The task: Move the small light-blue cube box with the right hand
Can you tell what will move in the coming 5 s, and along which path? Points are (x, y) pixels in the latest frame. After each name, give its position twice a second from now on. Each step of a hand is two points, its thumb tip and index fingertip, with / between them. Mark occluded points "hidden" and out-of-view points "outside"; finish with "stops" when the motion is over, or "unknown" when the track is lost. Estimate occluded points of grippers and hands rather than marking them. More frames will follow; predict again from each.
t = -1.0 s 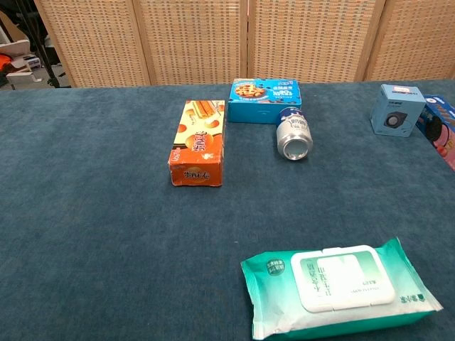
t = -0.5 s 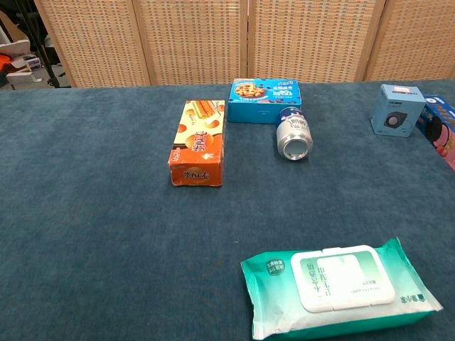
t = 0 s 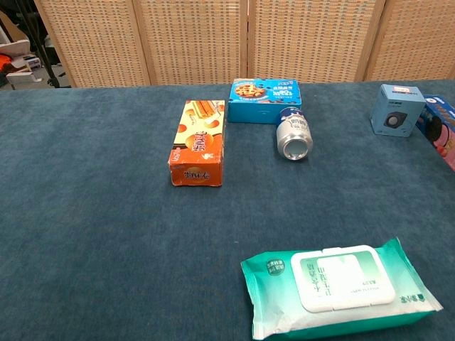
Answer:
small light-blue cube box: (397, 111) (397, 111) (397, 111) (396, 107) (398, 98) (415, 129) (400, 176) (401, 196) (401, 194) (397, 189) (382, 158)
five-fingered robot hand: outside (407, 102)/(394, 55) (394, 122)/(384, 77) (392, 114)/(391, 80) (403, 108)/(391, 67) (430, 145)/(396, 97) (413, 192)/(367, 134) (413, 212)/(351, 144) (402, 215)/(350, 160) (390, 211)/(364, 170) (385, 168)/(364, 128)

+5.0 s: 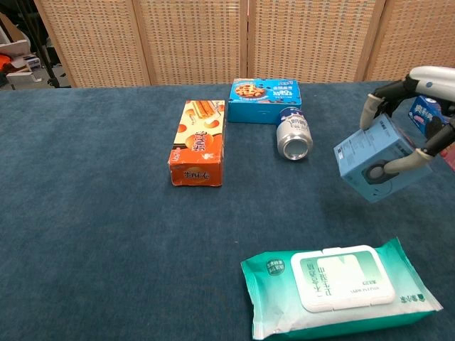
small light-blue cube box: (382, 158) (390, 163) (389, 188) (405, 194) (405, 194) (404, 194) (396, 193) (388, 193) (382, 167) (391, 153) (394, 178)
five-fingered robot hand: (385, 168)/(364, 128) (399, 173)/(385, 131) (399, 198)/(378, 155) (429, 187)/(390, 107) (454, 189)/(381, 127) (445, 203)/(357, 161) (425, 206)/(342, 178) (410, 209)/(367, 190) (400, 182)/(371, 154) (407, 159)/(390, 123) (407, 182)/(394, 149)

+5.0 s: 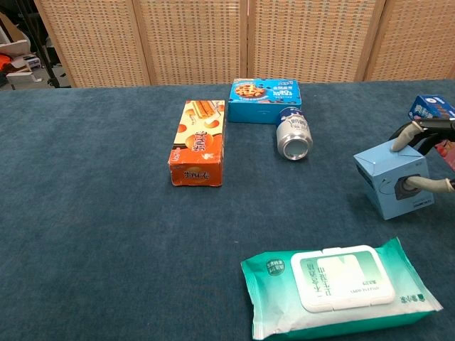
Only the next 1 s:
small light-blue cube box: (394, 178) (415, 189) (415, 192)
five-fingered robot hand: (407, 182)/(394, 149) (446, 166)/(416, 108) outside

